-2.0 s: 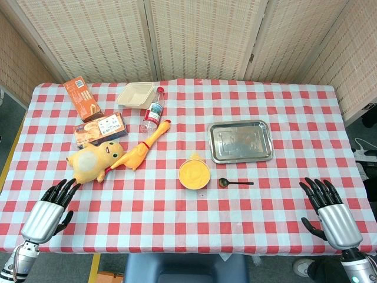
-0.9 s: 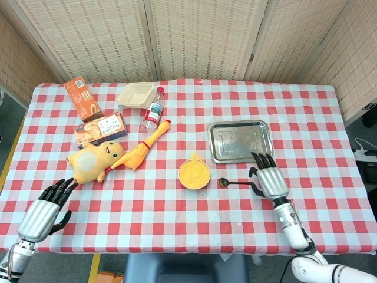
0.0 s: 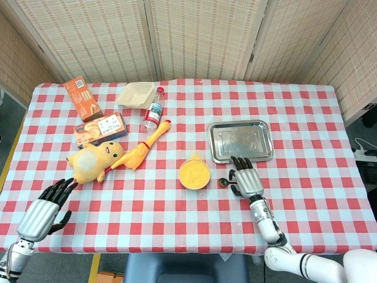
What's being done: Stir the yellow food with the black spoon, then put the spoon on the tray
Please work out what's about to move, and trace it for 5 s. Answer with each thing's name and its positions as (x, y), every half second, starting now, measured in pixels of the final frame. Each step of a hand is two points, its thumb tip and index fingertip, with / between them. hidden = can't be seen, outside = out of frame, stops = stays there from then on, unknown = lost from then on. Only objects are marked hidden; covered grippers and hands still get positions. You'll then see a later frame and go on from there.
black spoon: (236, 183) (236, 183) (236, 183) (237, 183) (231, 173) (207, 165) (204, 167) stops
right robot hand: (232, 186)/(230, 179) (230, 185)/(230, 180) (230, 185)/(230, 180) (232, 184)/(231, 180) (226, 175)/(226, 171) (202, 166)/(201, 163) (197, 170)/(196, 166) (207, 168)/(203, 160) (220, 166)/(217, 160) stops

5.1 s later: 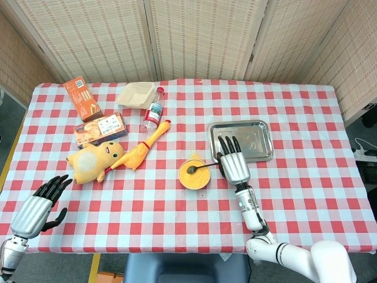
black spoon: (204, 167) (203, 167) (202, 167) (201, 165) (201, 166) (204, 169) (202, 166) (206, 171) (211, 173) (210, 173) (209, 170)
right robot hand: (220, 165)/(219, 161) (220, 165)/(219, 161) (218, 165)/(218, 161) (217, 163)/(216, 159) (216, 164)/(216, 160) (221, 168)/(219, 164) (218, 165)/(217, 161) (222, 171)/(221, 167) (228, 171)/(226, 167) (226, 170)/(224, 166) (225, 168)/(224, 164)

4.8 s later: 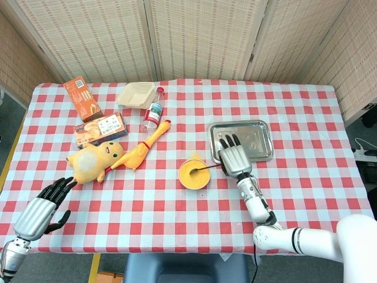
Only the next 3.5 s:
black spoon: (206, 168) (212, 173) (207, 178) (204, 169) (204, 166) (206, 171) (207, 167) (222, 154)
left robot hand: (69, 211)/(77, 182) (71, 213)/(80, 184) (71, 213)/(80, 184) (73, 214)/(82, 185) (77, 218)/(86, 189) stops
right robot hand: (223, 166)/(221, 162) (229, 172)/(228, 168) (224, 175)/(223, 171) (220, 167)/(220, 163) (221, 165)/(220, 161) (223, 171)/(222, 167) (224, 167)/(223, 163) (238, 156)/(238, 152)

